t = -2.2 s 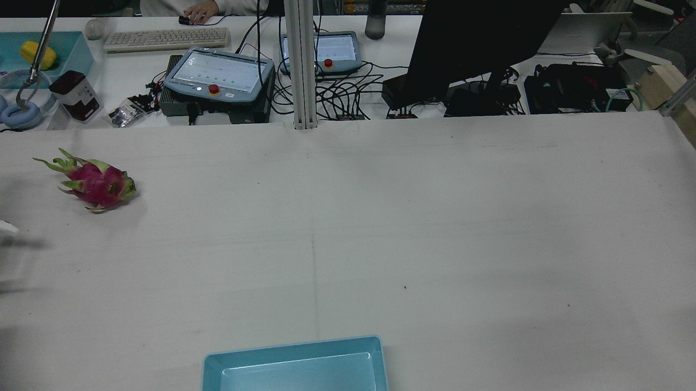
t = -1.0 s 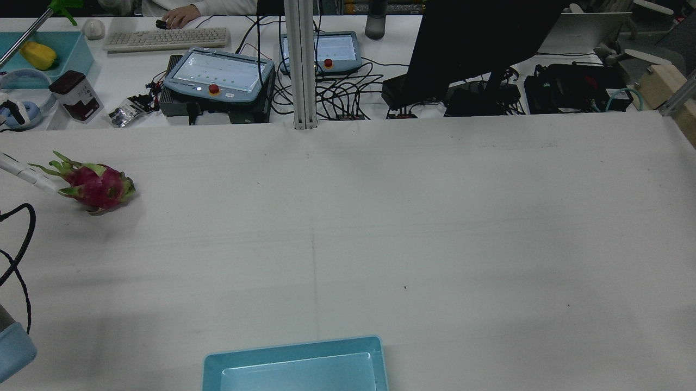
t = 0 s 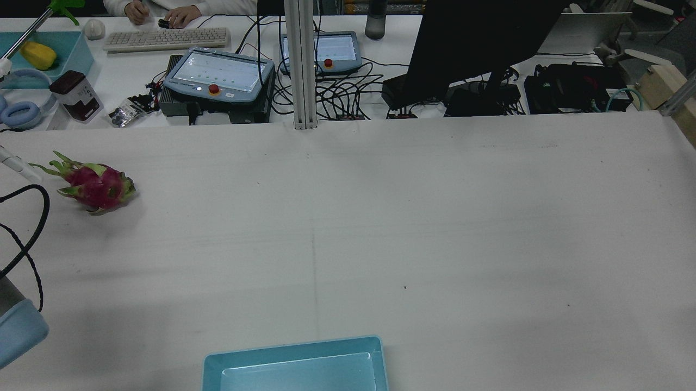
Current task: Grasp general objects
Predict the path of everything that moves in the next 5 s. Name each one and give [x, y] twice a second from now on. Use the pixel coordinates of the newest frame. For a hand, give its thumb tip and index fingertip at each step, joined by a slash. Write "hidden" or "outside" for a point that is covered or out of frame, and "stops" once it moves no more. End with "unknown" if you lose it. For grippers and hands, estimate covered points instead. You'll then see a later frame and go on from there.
robot hand: [40, 180]/[9, 65] [73, 182]/[51, 63] [87, 193]/[72, 83] [102, 204]/[93, 102] [106, 212]/[96, 133] [110, 218]/[102, 151] [115, 222]/[113, 145] [114, 222]/[113, 132] [113, 223]/[106, 133] [113, 223]/[108, 152] [119, 222]/[114, 161]

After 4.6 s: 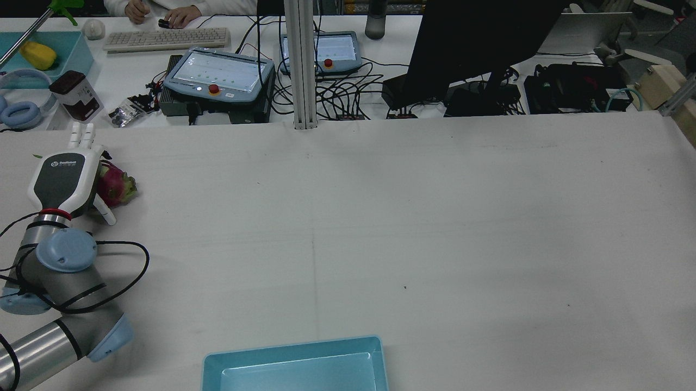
pink dragon fruit: [99, 184] [111, 181] [117, 175] [128, 142] [143, 125] [152, 109] [202, 159] [258, 223] [303, 310] hidden hidden
robot hand: [113, 223]/[110, 157] [121, 221]/[115, 162] [129, 215]/[118, 155] [142, 183]/[125, 120] [148, 165]/[144, 99] [150, 151]/[155, 86] [178, 204]/[217, 136] [223, 270]/[279, 201] [255, 365]/[330, 293] [247, 375]/[321, 330] [239, 385]/[312, 367]

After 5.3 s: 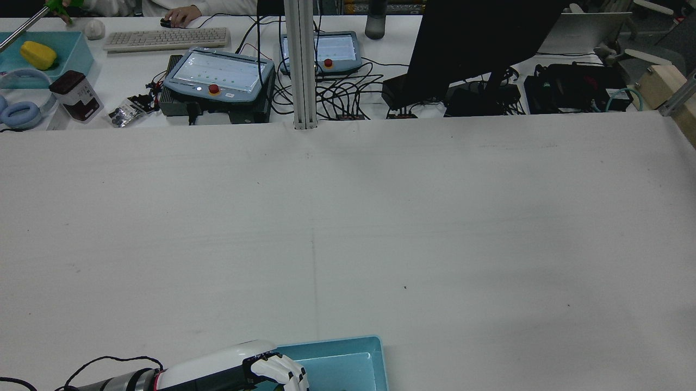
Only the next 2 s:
pink dragon fruit: hidden hidden [245, 373] [250, 378] [258, 387]
robot hand: [234, 390]/[306, 390] [232, 390]/[343, 379] [204, 390]/[325, 313] [192, 390]/[317, 292] [195, 390]/[324, 309]

